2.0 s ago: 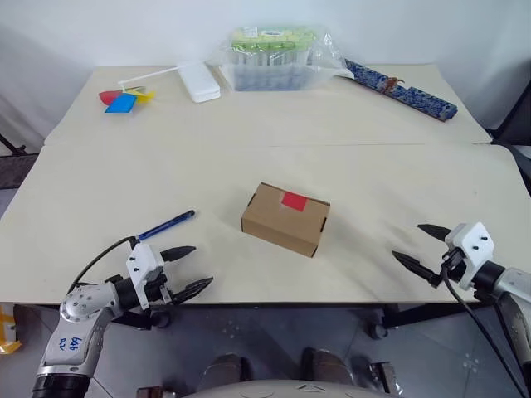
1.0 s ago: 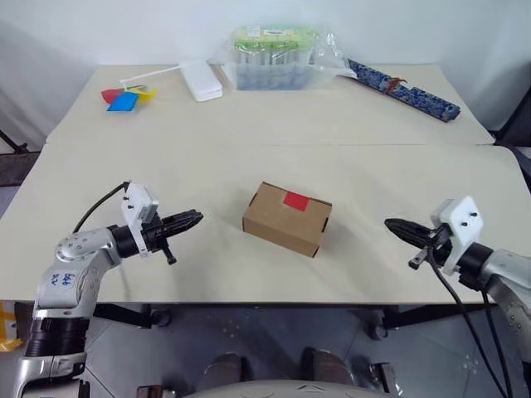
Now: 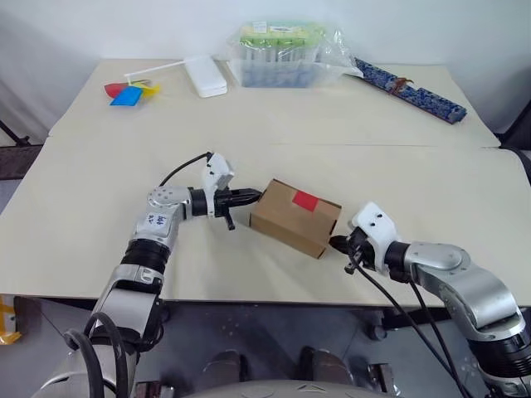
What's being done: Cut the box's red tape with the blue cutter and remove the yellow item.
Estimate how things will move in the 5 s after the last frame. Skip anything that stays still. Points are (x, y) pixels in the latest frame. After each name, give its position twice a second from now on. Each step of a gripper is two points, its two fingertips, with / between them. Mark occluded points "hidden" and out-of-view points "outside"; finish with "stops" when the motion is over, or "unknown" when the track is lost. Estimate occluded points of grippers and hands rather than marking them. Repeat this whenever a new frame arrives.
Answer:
cardboard box with red tape: (295, 218) (296, 214) (302, 213) (312, 214) (319, 216) (321, 215) (325, 215) (320, 216) (317, 216) (323, 217) (322, 217)
left gripper: (261, 192)/(261, 196) (266, 184)/(266, 187) (272, 185)/(272, 188) (281, 185)/(280, 189) (286, 188)/(286, 191) (288, 186)/(288, 189) (277, 182)/(280, 188) (228, 162)/(240, 180) (173, 165)/(192, 193) (144, 207)/(159, 233) (150, 212)/(159, 237)
right gripper: (330, 240)/(329, 242) (325, 239)/(324, 241) (332, 238)/(331, 241) (342, 240)/(341, 242) (351, 240)/(350, 242) (353, 238)/(352, 240) (370, 224)/(367, 232) (387, 201)/(376, 227) (388, 185)/(375, 225) (345, 188)/(339, 232) (342, 190)/(336, 235)

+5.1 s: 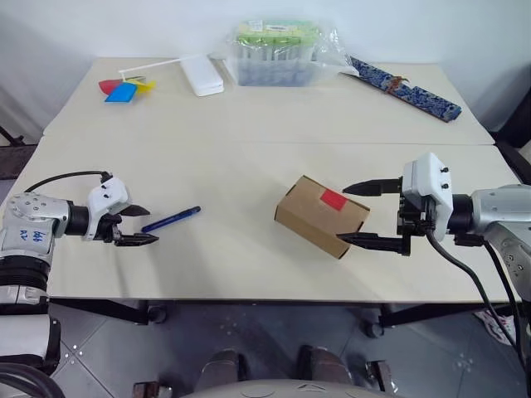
cardboard box with red tape: (322, 217) (320, 216) (319, 216) (316, 216) (316, 216) (311, 216) stops
blue cutter: (171, 220) (177, 226) (215, 247) (254, 269) (248, 277) stops
left gripper: (151, 213)/(159, 238) (160, 225)/(162, 233) (198, 244)/(197, 250) (238, 262)/(236, 269) (233, 272)/(231, 278) stops
right gripper: (342, 191)/(336, 235) (341, 187)/(334, 233) (320, 206)/(315, 240) (286, 253)/(286, 263) (275, 278)/(275, 281) (270, 278)/(270, 281) (263, 273)/(263, 276) (259, 269)/(259, 273) (263, 275)/(264, 279) (257, 276)/(258, 279) (246, 275)/(246, 278)

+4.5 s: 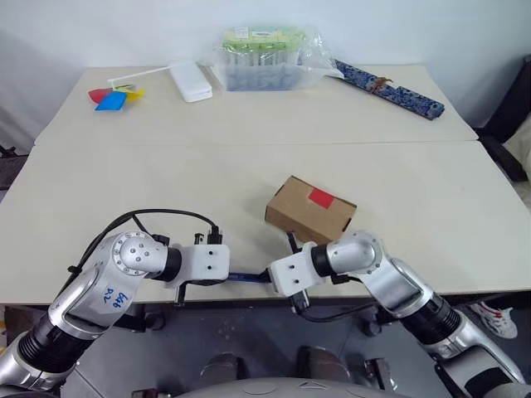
blue cutter: (248, 277) (246, 277) (245, 276) (223, 230) (245, 165) (259, 157) (259, 158) (278, 154) (309, 146) (343, 147) (343, 159)
left gripper: (234, 273)/(232, 279) (234, 272)/(232, 278) (234, 272)/(232, 278) (211, 231)/(210, 237) (230, 164)/(232, 173) (247, 153)/(249, 164) (248, 154)/(250, 164) (240, 153)/(245, 172) (227, 152)/(236, 184) (269, 176)/(274, 198) (283, 193)/(283, 197)
right gripper: (257, 276)/(258, 279) (246, 275)/(246, 278) (234, 274)/(235, 277) (285, 187)/(281, 205) (305, 115)/(283, 147) (267, 155)/(263, 160) (267, 155)/(265, 160) (289, 149)/(288, 154) (321, 142)/(320, 147) (353, 146)/(352, 150) (353, 157)/(352, 161)

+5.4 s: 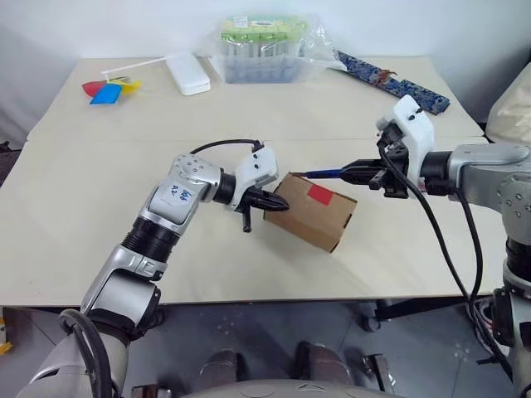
blue cutter: (333, 173) (332, 172) (339, 179) (337, 171) (332, 169) (334, 171) (336, 174) (339, 175) (342, 176) (346, 177) (353, 181)
left gripper: (289, 205)/(288, 208) (288, 205)/(287, 208) (283, 201)/(282, 204) (283, 199)/(282, 202) (285, 199)/(284, 202) (286, 199)/(285, 202) (288, 199)/(286, 202) (291, 199)/(289, 202) (294, 198)/(292, 201) stops
right gripper: (339, 172)/(339, 176) (339, 170)/(339, 174) (346, 176)/(345, 181) (343, 168)/(343, 172) (339, 166)/(339, 170) (342, 167)/(342, 172) (345, 168)/(345, 173) (349, 169)/(349, 174) (355, 170)/(355, 175) (360, 171)/(360, 176) (366, 177)/(365, 182)

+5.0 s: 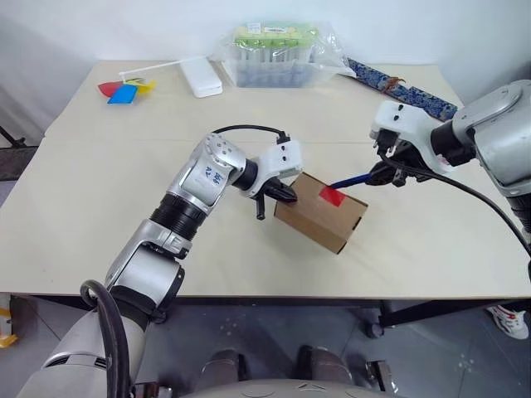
cardboard box with red tape: (320, 212) (325, 216) (329, 217) (330, 218) (331, 219) (333, 219) (335, 221) stops
blue cutter: (353, 181) (363, 187) (368, 191) (372, 197) (374, 197) (377, 199) (385, 204) (400, 198) (415, 192) (416, 197) (417, 222)
left gripper: (298, 197)/(296, 201) (302, 196)/(300, 199) (305, 195)/(304, 198) (309, 194)/(307, 197) (310, 194)/(309, 197) (314, 194)/(312, 197) (318, 194)/(316, 197) stops
right gripper: (366, 177)/(365, 182) (377, 182)/(377, 189) (381, 187)/(379, 193) (389, 197)/(387, 205) (392, 197)/(390, 205) (394, 198)/(391, 207) (404, 203)/(400, 213) (428, 194)/(423, 206) (451, 185)/(442, 199) (431, 208)/(424, 212) (432, 235)/(426, 240)

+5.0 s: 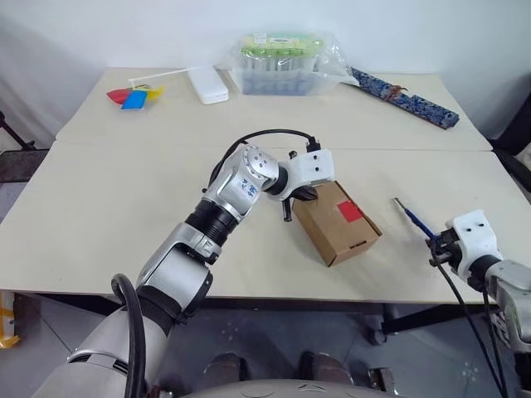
cardboard box with red tape: (336, 223) (333, 222) (330, 221) (334, 221) (314, 227) (305, 227) stops
left gripper: (318, 196)/(316, 199) (314, 195)/(313, 198) (294, 187)/(292, 190) (273, 231)/(271, 234) (284, 225)/(283, 228) (276, 225)/(275, 228) (270, 220)/(269, 223) (249, 195)/(251, 200) (266, 175)/(273, 189) (288, 191)/(287, 194) (293, 217)/(292, 220)
right gripper: (432, 235)/(426, 240) (452, 227)/(422, 231) (398, 192)/(391, 200) (361, 206)/(359, 208) (340, 219)/(339, 222) (331, 223)/(330, 227) (345, 216)/(342, 224) (374, 196)/(365, 216) (377, 192)/(356, 226) (374, 184)/(349, 216) (353, 194)/(326, 220)

